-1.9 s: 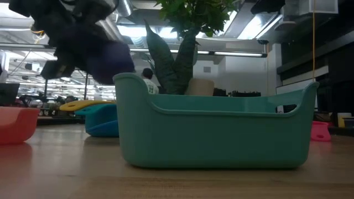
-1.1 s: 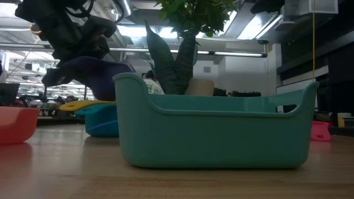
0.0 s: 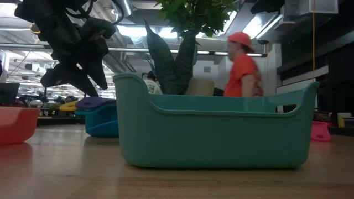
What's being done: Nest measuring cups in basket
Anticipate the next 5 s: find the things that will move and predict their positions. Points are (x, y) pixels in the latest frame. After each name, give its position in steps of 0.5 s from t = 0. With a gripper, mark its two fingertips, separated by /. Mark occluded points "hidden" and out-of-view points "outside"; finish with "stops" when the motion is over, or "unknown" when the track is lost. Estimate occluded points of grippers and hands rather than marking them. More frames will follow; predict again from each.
orange measuring cup: (9, 125) (9, 125) (9, 125) (9, 125) (8, 125) (7, 123) (3, 113) (42, 58) (69, 52) (89, 61) (105, 71)
yellow measuring cup: (96, 109) (104, 109) stops
robot's left gripper: (99, 97)/(106, 90) (75, 94)/(81, 84) (54, 89)/(60, 76) outside outside outside outside (17, 95)/(18, 94) (107, 74)/(108, 74) (99, 86)/(99, 86) (98, 92)/(99, 91)

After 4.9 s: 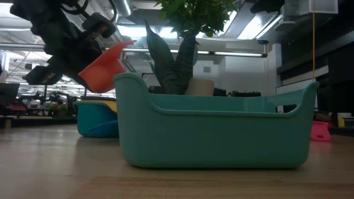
orange measuring cup: (105, 69) (103, 80) (102, 92) (101, 95) (101, 98) (101, 101) (105, 102) stops
robot's left gripper: (97, 91)/(98, 91) (97, 92)/(100, 90) (87, 98)/(95, 93) (81, 96)/(88, 91) (47, 91)/(53, 84) (66, 120)/(73, 115) (73, 124)/(80, 121) (80, 122)/(86, 120) (95, 82)/(99, 76) outside outside
robot's right gripper: (262, 10)/(254, 16) (262, 10)/(254, 16) (262, 10)/(254, 16) (262, 10)/(254, 16) (262, 10)/(254, 16) (262, 10)/(254, 16) (261, 9)/(254, 15) (262, 10)/(254, 16) (270, 15)/(262, 22) stops

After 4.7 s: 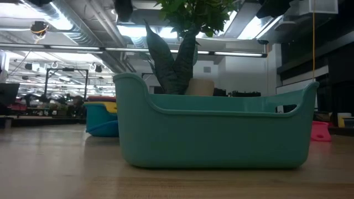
blue measuring cup: (126, 132) (126, 132) (126, 132) (126, 132) (126, 132) (126, 132) (126, 132) (126, 132) (127, 130) (139, 103) (157, 60)
robot's left gripper: outside outside outside (209, 45)/(208, 42) (210, 41)/(209, 37) (207, 83)/(205, 81) (190, 109)/(186, 109) (183, 122)/(178, 123) (180, 125)/(180, 126) (183, 114)/(183, 114) (189, 60)/(189, 60)

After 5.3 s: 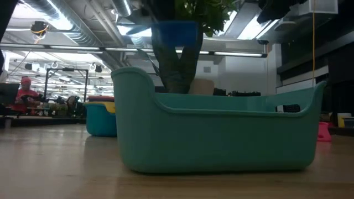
blue measuring cup: (169, 34) (149, 48) (130, 63) (114, 76) (110, 84) (106, 93) (102, 99) stops
robot's left gripper: (172, 32)/(172, 32) (132, 24)/(132, 24) (103, 60)/(103, 60) (103, 67)/(104, 68) (104, 68)/(105, 68) (90, 81)/(96, 83) (73, 71)/(78, 73) (52, 87)/(56, 88) (53, 117)/(57, 119) (65, 119)/(70, 120) (68, 119)/(73, 121)
robot's right gripper: (269, 21)/(261, 27) (268, 26)/(259, 31) (269, 27)/(259, 31) (269, 27)/(259, 31) (269, 27)/(259, 31) (269, 27)/(259, 31) (262, 23)/(254, 27) (226, 43)/(221, 47) (189, 79)/(187, 79) (165, 111)/(166, 109) (153, 122)/(155, 120)

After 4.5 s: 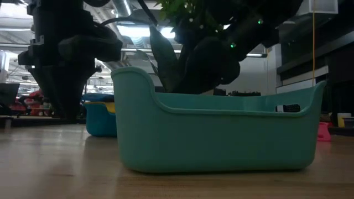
blue measuring cup: (102, 99) (104, 99) (109, 100) (111, 100) hidden hidden (108, 99) (108, 99) hidden hidden hidden
potted snake plant: (175, 78) (171, 79) (169, 79) (168, 78) stops
robot's left gripper: (65, 119)/(70, 120) (68, 119)/(73, 121) (78, 120)/(84, 121) (89, 121)/(96, 121) (97, 120)/(104, 120) (93, 120)/(99, 120) (91, 120)/(98, 121) (91, 120)/(98, 121) (98, 119)/(105, 119) (103, 118)/(109, 118) (89, 121)/(95, 121)
robot's right gripper: (165, 111)/(166, 109) (153, 122)/(155, 120) (143, 112)/(145, 112) (144, 113)/(146, 112) (140, 111)/(142, 111) (140, 111)/(142, 111) (142, 113)/(144, 113) (147, 122)/(149, 121) (151, 124)/(153, 122) (142, 113)/(144, 113) (142, 103)/(143, 104)

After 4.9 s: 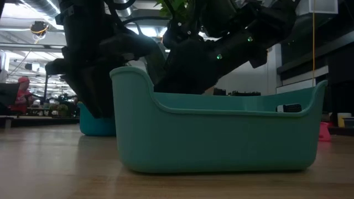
pink measuring cup: (318, 131) (318, 131) (318, 131) (318, 131) (318, 131) (318, 131) (320, 132) (325, 126) (298, 84) (252, 31) (229, 34)
robot's left gripper: (99, 119)/(106, 119) (51, 104)/(52, 102) (91, 82)/(94, 78) (95, 81)/(98, 77) (96, 81)/(99, 77) (96, 81)/(99, 77) (96, 81)/(99, 78) (96, 81)/(99, 77) (102, 77)/(105, 73) (136, 58)/(142, 49) (165, 35)/(173, 22)
robot's right gripper: (140, 111)/(143, 111) (192, 58)/(187, 64) (284, 60)/(279, 64) (317, 95)/(318, 94) (317, 121)/(321, 121) (317, 136)/(321, 135) (317, 138)/(321, 138) (321, 139)/(321, 139) (289, 104)/(289, 104) (235, 42)/(235, 42) (212, 47)/(212, 47)

